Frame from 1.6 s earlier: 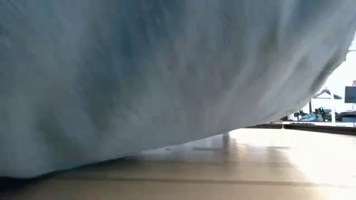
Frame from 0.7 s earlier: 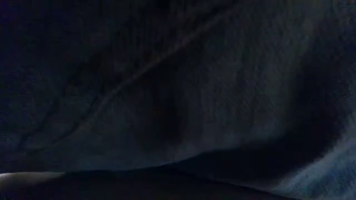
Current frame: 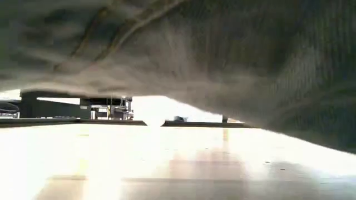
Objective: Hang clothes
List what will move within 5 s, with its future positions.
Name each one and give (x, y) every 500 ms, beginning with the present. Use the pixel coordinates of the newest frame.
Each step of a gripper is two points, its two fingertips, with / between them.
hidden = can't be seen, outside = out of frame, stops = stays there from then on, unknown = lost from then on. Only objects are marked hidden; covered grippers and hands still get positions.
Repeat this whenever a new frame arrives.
light blue jeans: (192, 58) (194, 54) (209, 38) (195, 51) (192, 54) (189, 65) (186, 76) (184, 86) (184, 87) (184, 86) (184, 77)

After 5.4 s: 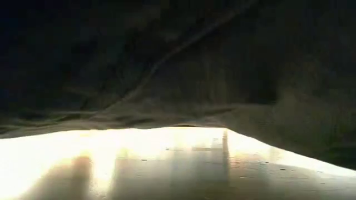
light blue jeans: (184, 69) (184, 73) (183, 75) (183, 74) (184, 71) (185, 70) (186, 68) (190, 55) (197, 25) (234, 32) (222, 36)
left gripper: outside outside outside outside outside outside outside outside (207, 61)/(206, 63) (200, 76)/(199, 78) (194, 81)/(192, 83)

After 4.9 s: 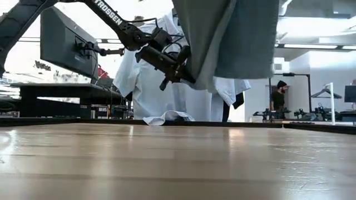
light blue jeans: (225, 36) (209, 36) (207, 34) (227, 43) (234, 63) (242, 84) (244, 92) (244, 93) (243, 91) (239, 89) (231, 91)
left gripper: (196, 81)/(194, 83) (189, 78)/(187, 81) (190, 57)/(188, 60) (188, 30)/(187, 33) (175, 32)/(173, 35) (161, 34)/(159, 37) (163, 14)/(161, 17) outside outside outside outside

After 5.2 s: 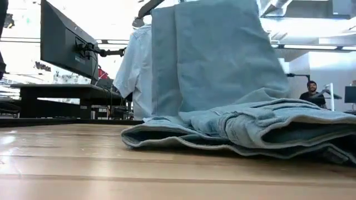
light blue jeans: (228, 92) (199, 89) (175, 86) (178, 86) (214, 94) (222, 89) (218, 79) (220, 76) (223, 74) (227, 73) (222, 74)
dark clothes hanger: (184, 1) hidden hidden (178, 8) (200, 23) (207, 22) (206, 12) (208, 8) (211, 7) (213, 6) (203, 8)
left gripper: outside outside outside outside (140, 8)/(144, 5) (140, 8)/(144, 5) (140, 8)/(144, 4) (152, 8)/(156, 7) (172, 7)/(176, 12) (192, 7)/(195, 17) (193, 7)/(196, 16)

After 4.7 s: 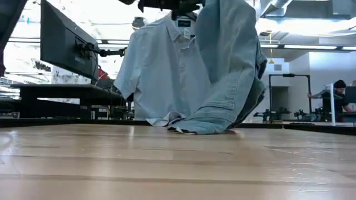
light blue jeans: (228, 72) (217, 75) (207, 78) (179, 85) (151, 92) (147, 86) (147, 85) (150, 84) (159, 82) (161, 74) (160, 82)
dark clothes hanger: (214, 6) (196, 10) (178, 14) (161, 20) (144, 26) (148, 16) (151, 14) (157, 14) (176, 12) (186, 7) (188, 19)
left gripper: (200, 7)/(203, 19) (189, 7)/(191, 14) (177, 7)/(178, 9) (150, 17)/(152, 17) (123, 28)/(125, 26) (126, 18)/(128, 16) (127, 17)/(129, 14) (128, 16)/(131, 13) (128, 20)/(132, 14) outside outside
right gripper: outside outside outside outside (233, 11)/(230, 3) (206, 14)/(207, 6) (195, 18)/(195, 13) (195, 16)/(196, 12) (208, 12)/(209, 9) (212, 6)/(212, 3) (210, 21)/(210, 17)

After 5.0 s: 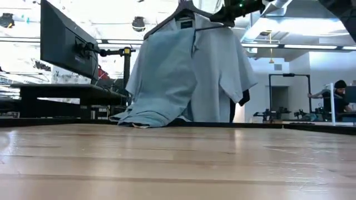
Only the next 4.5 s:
light blue jeans: (160, 82) (160, 82) (160, 82) (160, 82) (160, 82) (160, 82) (160, 82) (160, 81) (166, 72) (172, 61)
left gripper: outside (132, 2)/(144, 1) (132, 3)/(144, 1) outside outside (141, 5)/(148, 1) (140, 6)/(146, 3) (138, 7)/(144, 5) (137, 6)/(144, 4) (137, 3)/(145, 2)
right gripper: (210, 21)/(210, 17) (220, 20)/(217, 16) (236, 14)/(230, 8) outside outside (216, 34)/(212, 28) (214, 30)/(212, 25) (210, 24)/(211, 20) outside outside

